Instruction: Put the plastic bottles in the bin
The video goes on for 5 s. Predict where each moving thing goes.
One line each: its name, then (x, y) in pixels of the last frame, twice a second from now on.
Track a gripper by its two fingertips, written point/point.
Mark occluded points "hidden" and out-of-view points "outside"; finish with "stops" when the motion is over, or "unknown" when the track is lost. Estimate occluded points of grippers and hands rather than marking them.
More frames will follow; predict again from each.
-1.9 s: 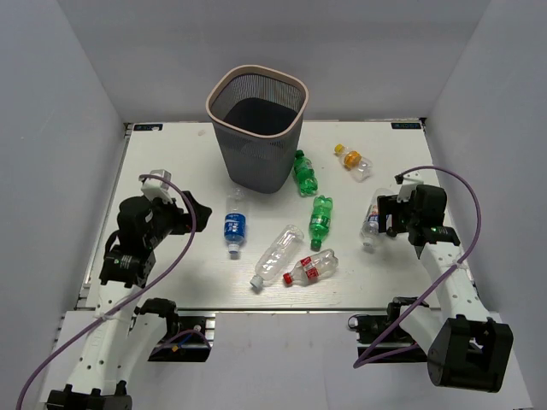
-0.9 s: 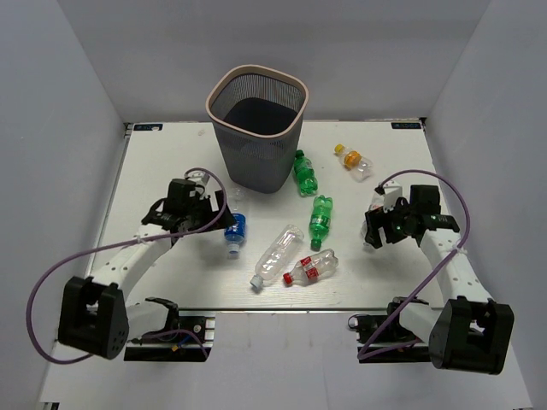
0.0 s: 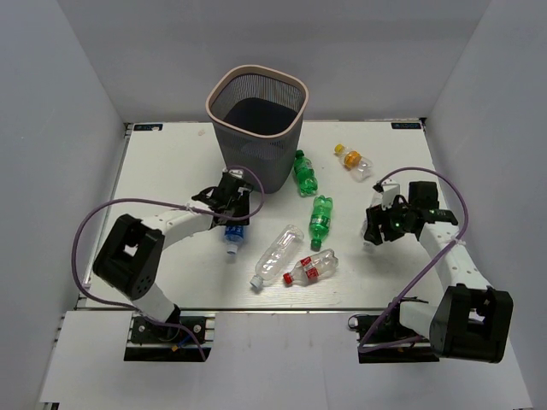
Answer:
blue-label water bottle: (236, 220) (275, 148) (283, 90) (274, 80) (267, 102) (264, 124) (253, 127) (253, 127) (253, 133) (253, 133) hidden
green plastic bottle: (320, 222) (320, 222) (320, 222) (320, 222) (320, 222) (321, 222) (324, 220) (337, 194) (321, 92) (275, 86) hidden
clear unlabelled bottle: (278, 256) (278, 256) (278, 256) (278, 256) (278, 256) (278, 256) (278, 256) (278, 256) (279, 254) (282, 219) (269, 149)
robot's left gripper: (231, 219)/(246, 220) (275, 145)/(289, 153) (279, 85)/(296, 86) (258, 69)/(274, 64) (248, 73)/(279, 69) (255, 126)/(283, 142) (257, 239)/(281, 253) (265, 245)/(288, 259) (275, 252)/(285, 257) (278, 227)/(292, 234) (265, 151)/(283, 156)
robot's right gripper: (365, 237)/(380, 230) (353, 224)/(359, 221) (342, 220)/(350, 216) (336, 221)/(344, 217) (330, 220)/(341, 216) (316, 214)/(334, 213) (314, 212)/(329, 212) (324, 176)/(340, 170) (313, 76)/(331, 66) (263, 59)/(279, 51) (305, 53)/(329, 45)

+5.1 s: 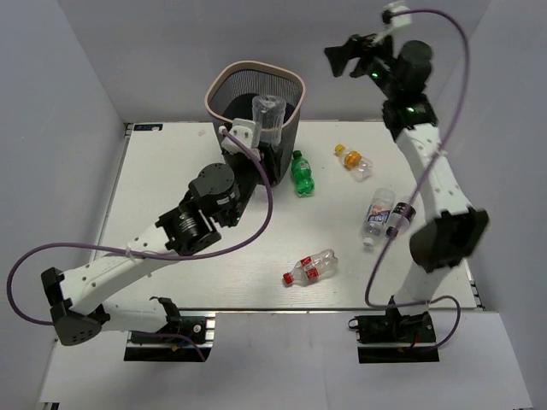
clear unlabelled bottle: (267, 137) (258, 44) hidden hidden (251, 124) stops
red-label cola bottle: (312, 267) (312, 267) (312, 267) (312, 267) (312, 267) (312, 267) (312, 267) (312, 267) (315, 266) (335, 240) (325, 75)
clear bottle with blue and orange label: (375, 220) (375, 220) (375, 220) (376, 220) (378, 220) (365, 142) (312, 67) (265, 113) (255, 131) stops
robot's left gripper: (263, 141)/(282, 145) (259, 55)/(278, 50) (242, 63)/(275, 60) (293, 130)/(319, 149) (282, 241)/(302, 259) (280, 251)/(301, 271) (284, 260)/(304, 280) (289, 261)/(309, 282) (305, 260)/(323, 283) (317, 244)/(329, 260) (307, 76)/(331, 81)
robot's right gripper: (324, 49)/(350, 42) (362, 163)/(375, 159) (360, 191)/(384, 186) (370, 209)/(394, 210) (369, 220)/(388, 222) (358, 160)/(370, 156) (305, 70)/(313, 60) (260, 70)/(274, 52) (335, 83)/(357, 72) (393, 170)/(413, 169) (395, 206)/(418, 211)

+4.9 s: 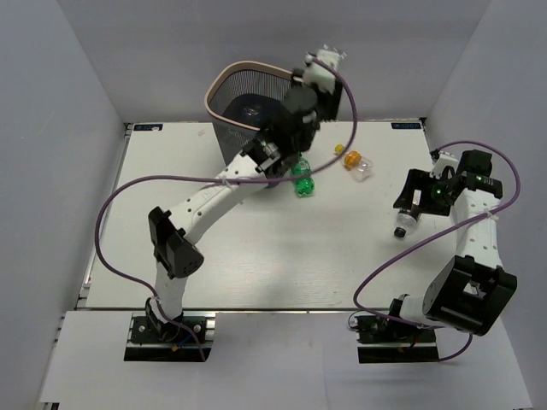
red-label cola bottle: (325, 75) hidden (262, 142) (257, 141) stops
black-label small bottle: (409, 216) (409, 216) (409, 216) (409, 214) (403, 197) (357, 124) (291, 57) (265, 92) (263, 126) stops
robot's left gripper: (312, 84)/(335, 90) (247, 65)/(279, 64) (266, 95)/(297, 105) (266, 209)/(289, 220) (264, 237)/(287, 247) (268, 249)/(291, 259) (272, 255)/(295, 267) (277, 251)/(301, 262) (301, 221)/(328, 231) (310, 203)/(337, 205) (296, 195)/(321, 197)
robot's right gripper: (395, 205)/(419, 210) (392, 214)/(415, 218) (395, 221)/(419, 229) (399, 226)/(424, 233) (401, 219)/(410, 220) (374, 132)/(381, 127) (289, 84)/(293, 77) (261, 97)/(273, 83) (353, 55)/(353, 55) (388, 180)/(402, 181) (397, 192)/(412, 192)

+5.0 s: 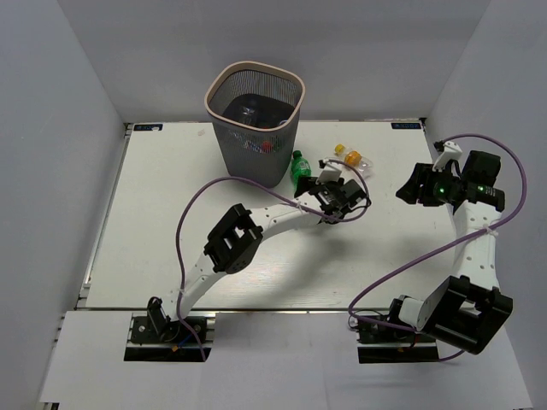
green plastic bottle: (302, 173) (301, 173) (300, 172) hidden (347, 120) (268, 83) hidden hidden (256, 132) stops
robot's left gripper: (295, 194)/(320, 195) (290, 184)/(313, 187) (293, 181)/(310, 183) (303, 190)/(321, 195) (328, 137)/(351, 143) (265, 101)/(291, 96) (244, 94)/(267, 85) (243, 118)/(276, 117) (232, 222)/(258, 224) (230, 245)/(255, 243) (231, 247)/(256, 244)
robot's right gripper: (397, 193)/(412, 193) (400, 197)/(415, 198) (398, 204)/(413, 206) (391, 207)/(412, 209) (390, 208)/(411, 208) (394, 207)/(401, 206) (386, 207)/(403, 204) (377, 177)/(396, 171) (357, 164)/(376, 156) (353, 167)/(372, 158) (346, 172)/(360, 164)

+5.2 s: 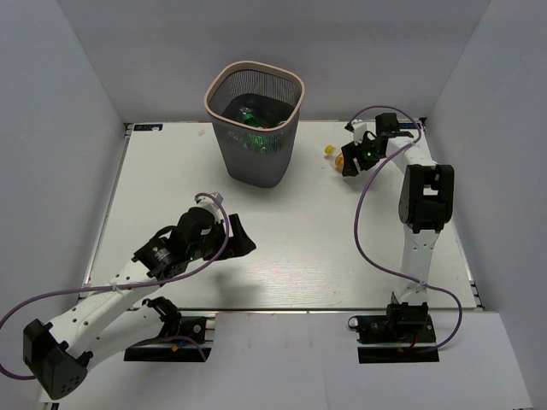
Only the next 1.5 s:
orange-label bottle with yellow cap: (344, 162) (320, 102) (280, 67) (267, 99)
robot's right gripper: (344, 173)/(357, 166) (333, 97)/(348, 78) (269, 81)/(280, 68) (271, 83)/(289, 68)

